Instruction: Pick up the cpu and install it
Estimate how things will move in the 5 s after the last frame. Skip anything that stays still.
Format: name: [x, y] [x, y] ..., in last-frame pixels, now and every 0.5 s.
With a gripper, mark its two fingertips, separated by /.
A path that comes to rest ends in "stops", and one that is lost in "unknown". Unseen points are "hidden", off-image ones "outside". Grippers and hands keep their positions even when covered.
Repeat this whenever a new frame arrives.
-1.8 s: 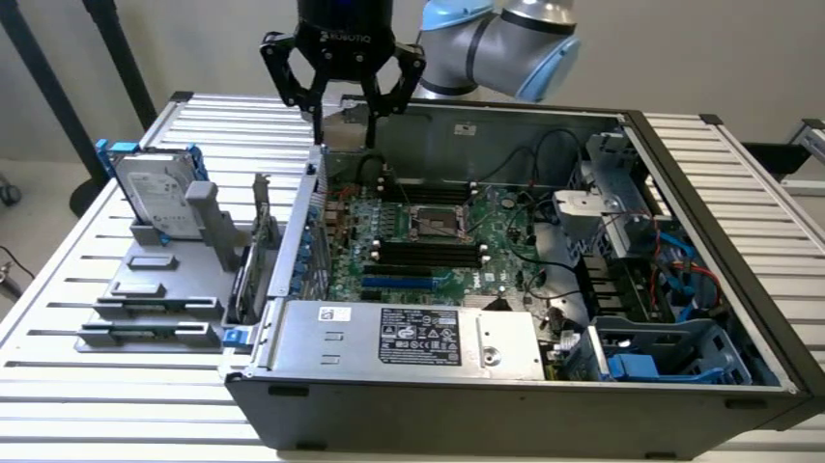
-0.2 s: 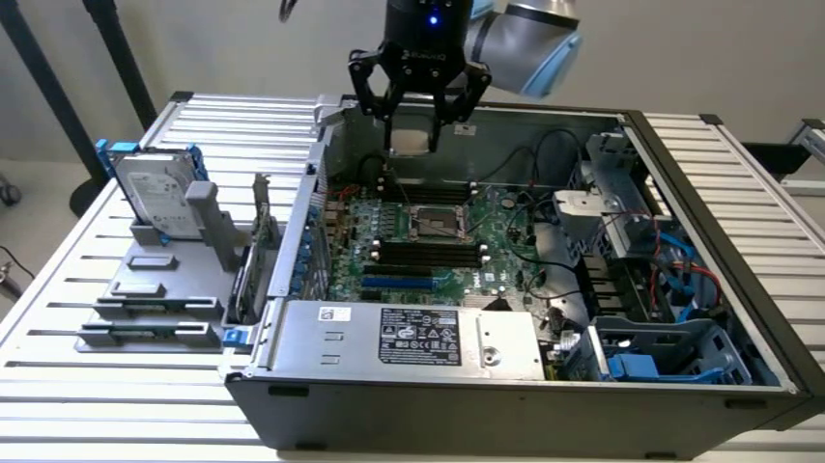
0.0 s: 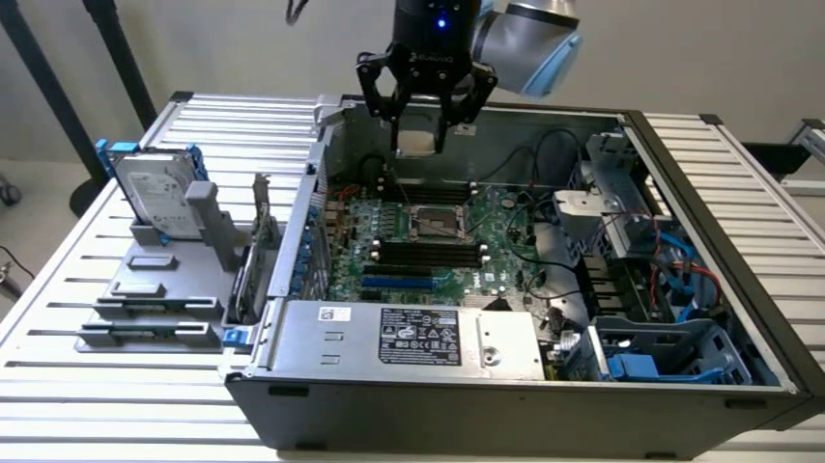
silver square CPU: [416, 143] [428, 146] [436, 150] [440, 154] [441, 159] [445, 164] stops
gripper: [432, 149]/[393, 147] [445, 151]/[407, 149] [453, 155]/[417, 153] [456, 159]/[420, 157] [457, 165]/[422, 162] [460, 171]/[425, 167] stops

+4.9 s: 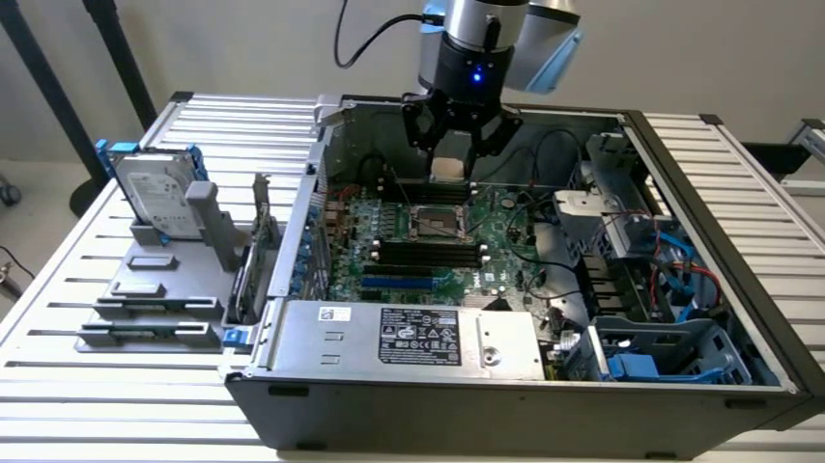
silver square CPU: [447, 170] [446, 171] [446, 172] [445, 175] [445, 178] [445, 181] [444, 183] [444, 186] stops
gripper: [463, 175]/[429, 172] [462, 175]/[428, 172] [462, 177]/[428, 172] [461, 181]/[428, 174] [461, 184]/[428, 176] [460, 188]/[429, 178] [460, 192]/[429, 181] [459, 196]/[430, 182] [459, 198]/[432, 183] stops

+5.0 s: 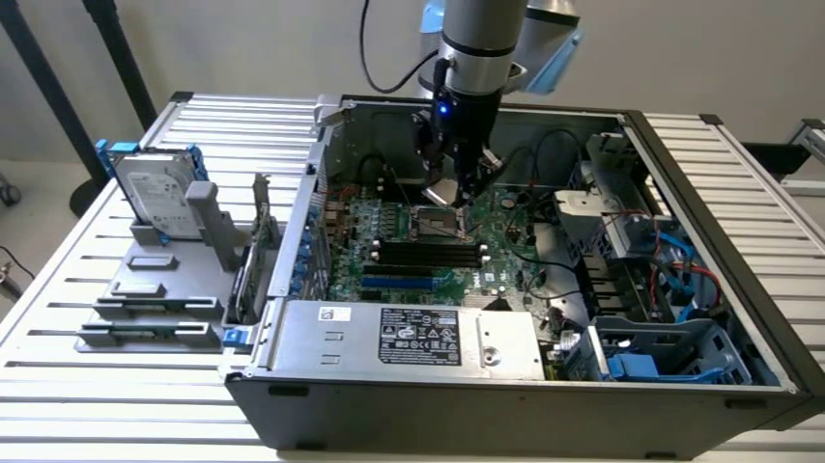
gripper: [458, 204]/[434, 186] [457, 206]/[436, 187] [456, 209]/[437, 189] [456, 212]/[439, 191] [455, 214]/[440, 192] [454, 216]/[442, 194] [452, 218]/[443, 196] [451, 220]/[444, 197] [449, 220]/[444, 197] [448, 220]/[444, 197] [442, 221]/[439, 197]

